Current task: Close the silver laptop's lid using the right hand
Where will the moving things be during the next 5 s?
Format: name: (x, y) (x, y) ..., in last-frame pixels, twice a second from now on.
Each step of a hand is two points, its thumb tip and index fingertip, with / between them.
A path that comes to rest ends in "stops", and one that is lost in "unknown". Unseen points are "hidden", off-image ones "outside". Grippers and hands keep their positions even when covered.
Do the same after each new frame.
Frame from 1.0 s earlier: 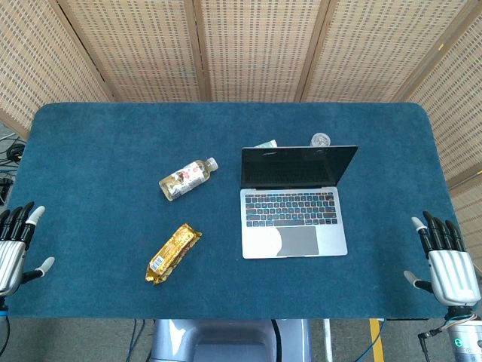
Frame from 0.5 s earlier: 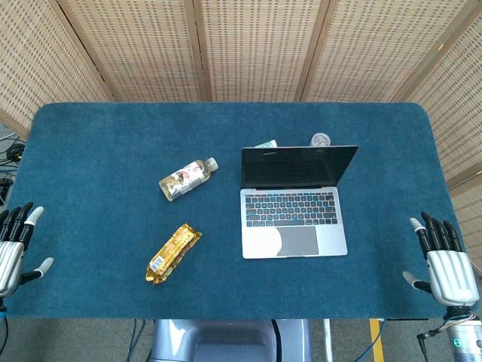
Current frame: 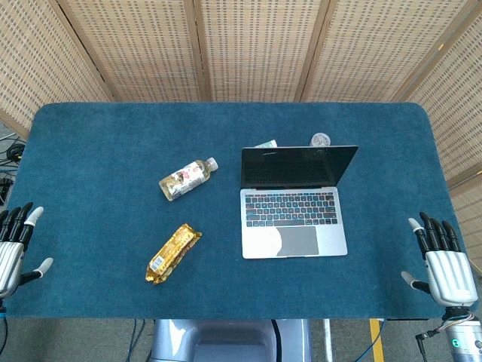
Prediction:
silver laptop: (294, 202) (294, 202) (294, 202) (294, 202) (294, 202) (294, 202) (294, 202) (294, 203) (294, 207) (294, 215) (294, 220)
left robot hand: (50, 260)/(41, 209) (54, 262)/(46, 210) (55, 261)/(48, 210) (57, 261)/(50, 210) (59, 261)/(54, 211) (63, 263)/(59, 213) (64, 264)/(61, 214) stops
right robot hand: (403, 273)/(410, 219) (394, 269)/(398, 216) (368, 225)/(365, 179) (343, 189)/(332, 155) (329, 172)/(320, 142) (320, 164)/(310, 138) (314, 166)/(304, 144) (311, 167)/(300, 146) (311, 169)/(301, 148) (311, 178)/(302, 162) (314, 191)/(305, 174)

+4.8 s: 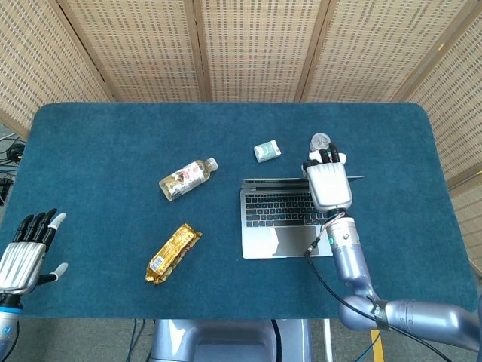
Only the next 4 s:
left robot hand: (66, 265)/(64, 215) (68, 266)/(66, 216) (69, 267)/(68, 217) (70, 267)/(70, 217) (70, 267)/(70, 218) (70, 267)/(70, 218) (68, 268)/(66, 216) (63, 268)/(59, 213) (56, 263)/(50, 209)
right robot hand: (312, 183)/(304, 167) (316, 202)/(308, 186) (326, 221)/(319, 203) (332, 239)/(326, 221) (330, 254)/(324, 238) (329, 254)/(324, 237) (343, 257)/(341, 219) (374, 267)/(376, 216) (384, 273)/(387, 220)

